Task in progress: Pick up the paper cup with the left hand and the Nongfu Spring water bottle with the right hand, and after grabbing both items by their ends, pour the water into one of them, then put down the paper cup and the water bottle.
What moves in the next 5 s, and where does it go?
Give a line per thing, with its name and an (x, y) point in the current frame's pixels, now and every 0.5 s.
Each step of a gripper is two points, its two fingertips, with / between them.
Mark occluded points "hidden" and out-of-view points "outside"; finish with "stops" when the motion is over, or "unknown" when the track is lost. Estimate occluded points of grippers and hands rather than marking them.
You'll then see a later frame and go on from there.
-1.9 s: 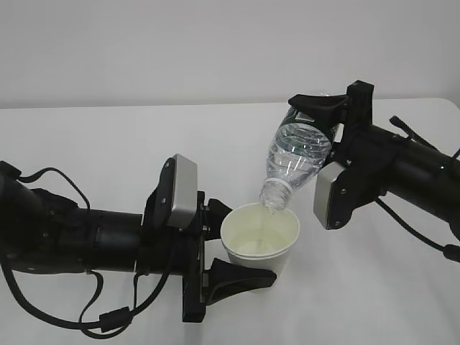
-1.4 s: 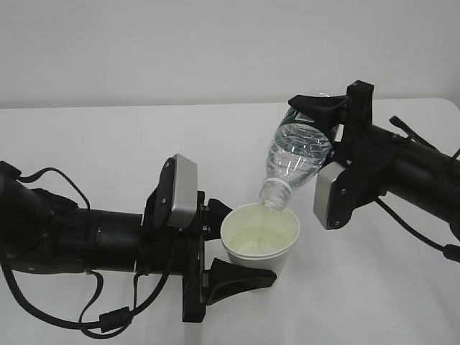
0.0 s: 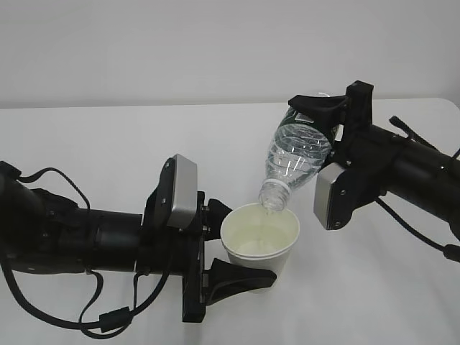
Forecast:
clear water bottle with green label: (299, 147) (299, 147) (299, 147) (299, 147) (299, 147) (299, 147) (299, 147) (299, 147) (299, 145) (301, 142) (303, 138)

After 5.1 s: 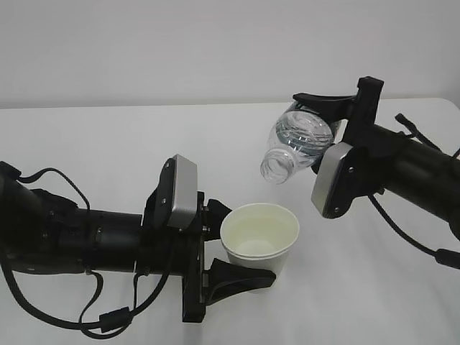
clear water bottle with green label: (303, 137) (307, 129) (318, 116) (335, 115) (349, 108) (364, 95) (381, 91) (396, 94) (409, 98) (395, 124) (384, 134)
robot's right gripper: (290, 132)/(297, 101) (293, 127)/(304, 96) (298, 123)/(314, 93) (312, 129)/(332, 102) (320, 125)/(344, 102) (333, 118)/(360, 100) (351, 115)/(381, 104) (367, 122)/(398, 113) (371, 126)/(401, 120) (362, 153)/(390, 147) (351, 155)/(377, 151)

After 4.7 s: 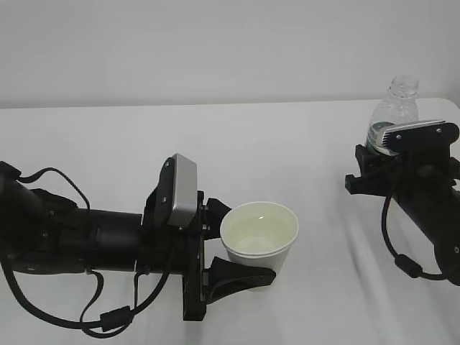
white paper cup: (259, 245) (259, 245) (259, 245) (259, 245) (259, 245) (259, 245) (259, 243) (256, 231) (246, 203) (219, 172) (180, 152)
clear water bottle with green label: (390, 128) (381, 137) (374, 144) (371, 149) (370, 151) stops
robot's left gripper: (265, 234)/(272, 272) (265, 234)/(272, 272) (265, 234)/(272, 272) (265, 234)/(272, 272) (265, 234)/(272, 272) (265, 234)/(272, 272) (265, 234)/(272, 271) (262, 223)/(272, 258) (251, 197)/(266, 225) (220, 166)/(240, 186) (178, 150)/(199, 164)
robot's right gripper: (358, 153)/(386, 147) (349, 156)/(375, 153) (344, 163)/(370, 159) (342, 168)/(367, 165) (342, 169)/(368, 166) (336, 171)/(374, 167) (349, 169)/(389, 164) (360, 178)/(403, 171) (372, 182)/(416, 175) stops

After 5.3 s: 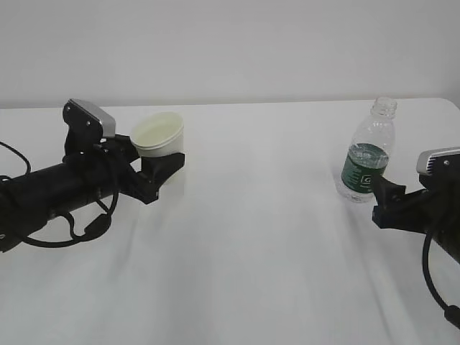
white paper cup: (160, 144) (129, 133) (94, 123) (79, 131) (81, 152) (82, 161) stops
robot's left gripper: (161, 144)/(182, 157) (130, 132)/(153, 143) (88, 125)/(113, 132) (72, 121)/(98, 127) (78, 155)/(103, 161) (79, 160)/(103, 165) (72, 157)/(106, 164) (60, 167)/(96, 173) (47, 183)/(84, 190) (24, 151)/(64, 159) outside/(29, 104)
robot's right gripper: (373, 183)/(415, 176) (373, 183)/(416, 176) (373, 183)/(416, 176) (373, 182)/(416, 176) (373, 183)/(415, 177) (374, 188)/(416, 182) (376, 191)/(418, 184) (377, 193)/(419, 187) (385, 214)/(428, 207) (400, 187)/(447, 180) (418, 170)/outside

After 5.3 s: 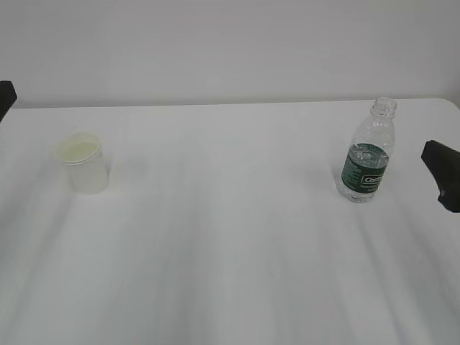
robot's left gripper: outside/(5, 83) outside outside stops
robot's right gripper: (425, 153)/outside (445, 119)/outside outside outside outside outside outside stops

